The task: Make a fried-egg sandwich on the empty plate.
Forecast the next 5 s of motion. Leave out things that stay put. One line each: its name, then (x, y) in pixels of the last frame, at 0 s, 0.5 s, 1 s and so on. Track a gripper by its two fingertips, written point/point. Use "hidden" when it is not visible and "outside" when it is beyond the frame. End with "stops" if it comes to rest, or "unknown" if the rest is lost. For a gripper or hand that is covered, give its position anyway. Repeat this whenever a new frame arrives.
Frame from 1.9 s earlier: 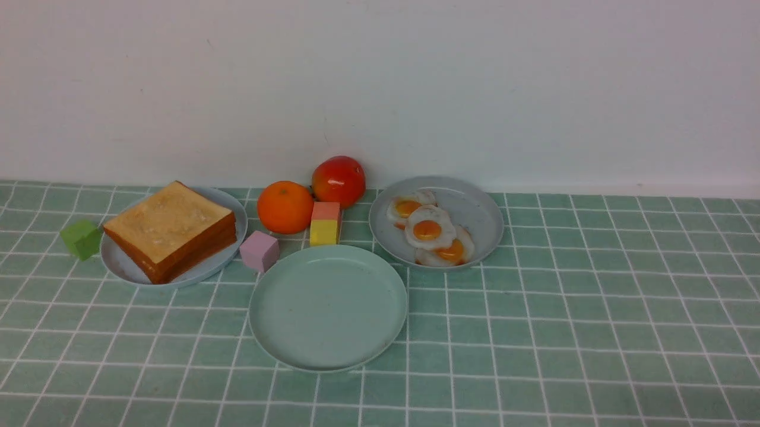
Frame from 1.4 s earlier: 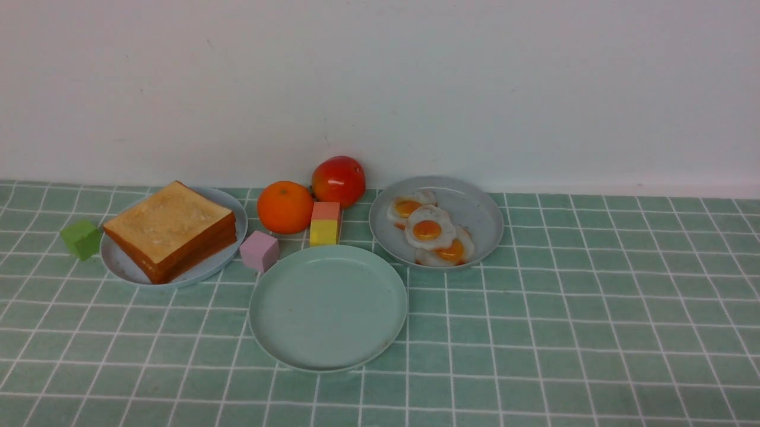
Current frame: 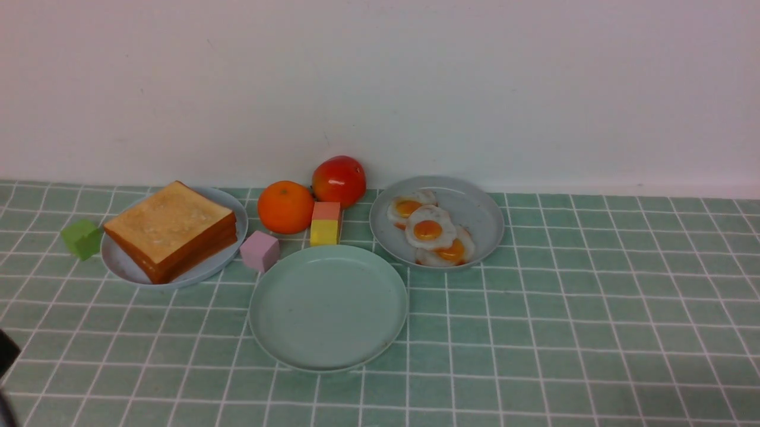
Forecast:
toast slice: (167, 223) (167, 223) (167, 223) (168, 223) (181, 226) (239, 254) (296, 281) (330, 304) stops
robot's left gripper: outside (138, 315)/(138, 315) (160, 234)/(160, 234) (163, 238)/(193, 257) (173, 241)/(183, 249) (184, 208)/(191, 213) (325, 303)/(330, 310) (324, 312)/(336, 329) (292, 206)/(323, 223) (92, 313)/(92, 313) (76, 337)/(76, 338)
robot's right gripper: outside outside outside outside outside outside outside outside (647, 308)/(675, 299) (504, 232)/(524, 232) (442, 204)/(464, 204)

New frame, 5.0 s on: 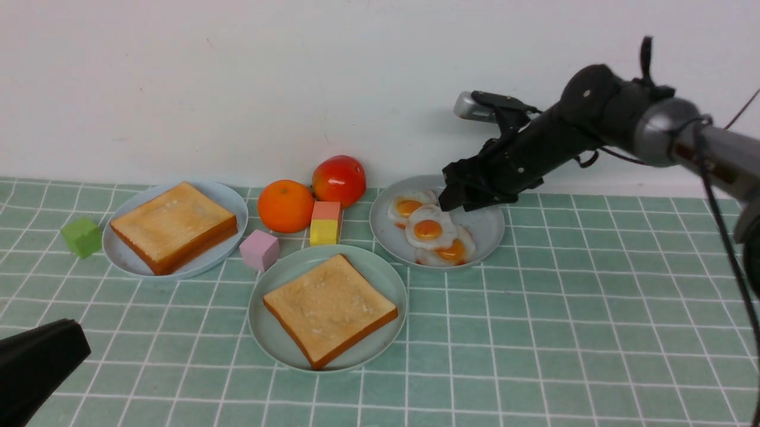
fried egg: (429, 228) (429, 228) (429, 228) (424, 229) (449, 184) (350, 286) (335, 306) (329, 314) stops
robot's left gripper: (76, 337)/(76, 338) (78, 344)/(78, 344) (78, 344)/(79, 344) (79, 344)/(79, 344) (64, 350)/(64, 350) (46, 353)/(46, 353) (44, 356)/(45, 356) (67, 384)/(68, 385) (191, 293)/(191, 293) (161, 219)/(164, 221) (173, 224)/(200, 247)
robot's right gripper: (442, 204)/(464, 204) (432, 195)/(453, 197) (428, 211)/(449, 213) (431, 214)/(441, 214) (454, 154)/(460, 153) (358, 248)/(365, 248) (337, 283)/(347, 284) (377, 223)/(404, 221) (639, 198)/(639, 198) (726, 255)/(727, 255) (734, 255)/(736, 254)

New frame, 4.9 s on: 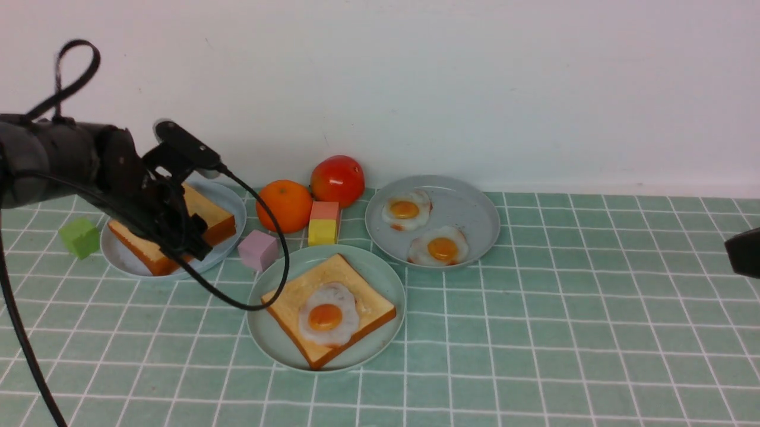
toast slice: (173, 228) (173, 228) (159, 209) (297, 277) (316, 291) (324, 299) (327, 306) stops
robot's left gripper: (170, 223)/(197, 245) (181, 233)/(195, 246) (174, 209)/(181, 215) (309, 278)/(315, 287) (330, 294)/(336, 303) (336, 303)/(345, 316) (330, 281)/(356, 309) (215, 252)/(215, 252) outside outside outside
robot's right gripper: (735, 254)/(737, 253) (720, 271)/(723, 270) (716, 284)/(721, 282) outside outside outside outside outside outside outside outside

